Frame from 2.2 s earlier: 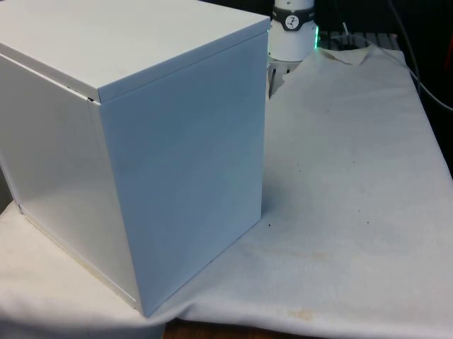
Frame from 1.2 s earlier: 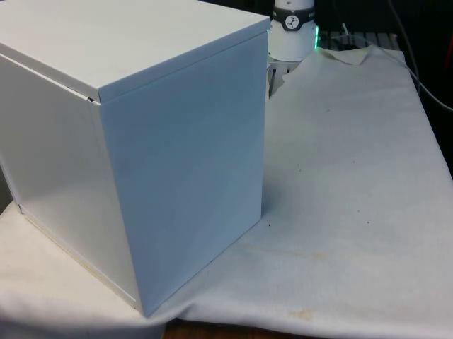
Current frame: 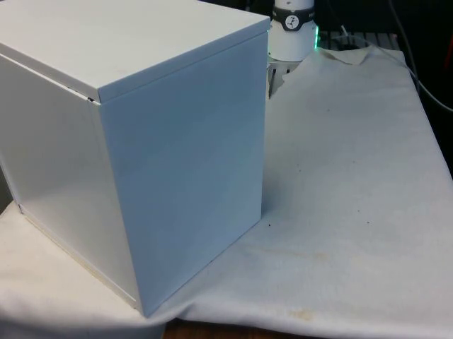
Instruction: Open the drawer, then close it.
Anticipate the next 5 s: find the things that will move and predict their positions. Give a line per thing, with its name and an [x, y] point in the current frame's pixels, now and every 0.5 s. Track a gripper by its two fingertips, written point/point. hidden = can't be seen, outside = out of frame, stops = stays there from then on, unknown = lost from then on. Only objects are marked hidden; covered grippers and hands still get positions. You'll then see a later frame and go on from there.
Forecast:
robot gripper: [211, 14]/[238, 20] [206, 19]/[232, 25] [207, 23]/[225, 27] [210, 26]/[219, 28] [212, 27]/[217, 28] [213, 26]/[218, 28] [213, 25]/[218, 27] [218, 24]/[223, 26] [221, 24]/[226, 25] [222, 23]/[227, 25] [224, 20]/[229, 21]

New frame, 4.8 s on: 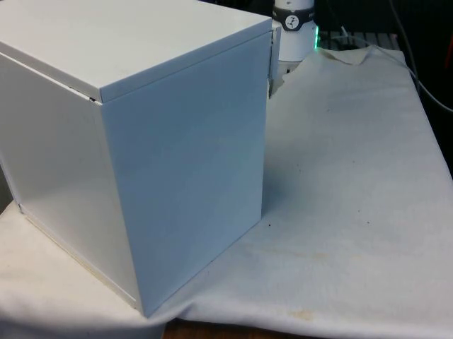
white drawer: [190, 49] [197, 43] [206, 40] [214, 38] [223, 36] [231, 34] [240, 32] [254, 31] [263, 31] [260, 42] [258, 48]
robot gripper: [222, 23]/[227, 24] [226, 16]/[231, 17] [232, 13]/[237, 14] [239, 11]/[244, 13] [247, 11]/[252, 12] outside outside outside outside [279, 14]/[290, 16] [276, 16]/[296, 18]

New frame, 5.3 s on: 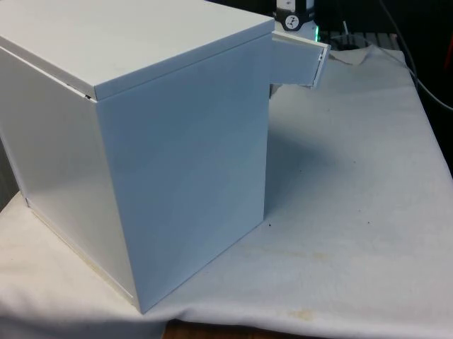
white drawer: [258, 51] [258, 51] [258, 51] [258, 51] [258, 51] [258, 51] [258, 51] [257, 50] [253, 47] [242, 41] [226, 38]
robot gripper: [273, 18]/[302, 19] [286, 24]/[314, 25] [291, 25]/[316, 26] [293, 32]/[315, 35] [287, 36]/[309, 41] [286, 36]/[300, 39] [285, 35]/[291, 37] [275, 32]/[281, 34] [265, 28]/[271, 30] [255, 22]/[261, 23] [243, 18]/[249, 19]

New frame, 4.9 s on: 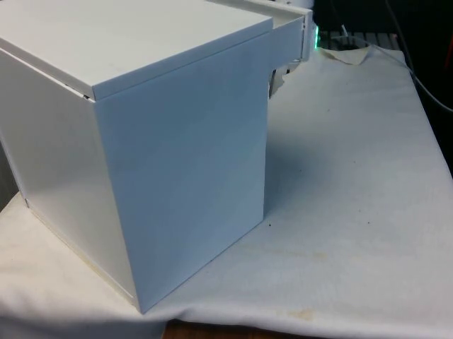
white drawer: [232, 36] [203, 44] [185, 48] hidden hidden hidden hidden hidden hidden hidden hidden
robot gripper: [248, 17]/[253, 18] [226, 20]/[232, 21] [215, 22]/[220, 24] [211, 23]/[216, 24] [209, 23]/[214, 24] [207, 23]/[212, 25] [208, 23]/[214, 25] [209, 23]/[215, 25] [213, 23]/[218, 25] [222, 23]/[227, 25] [236, 23]/[241, 25]

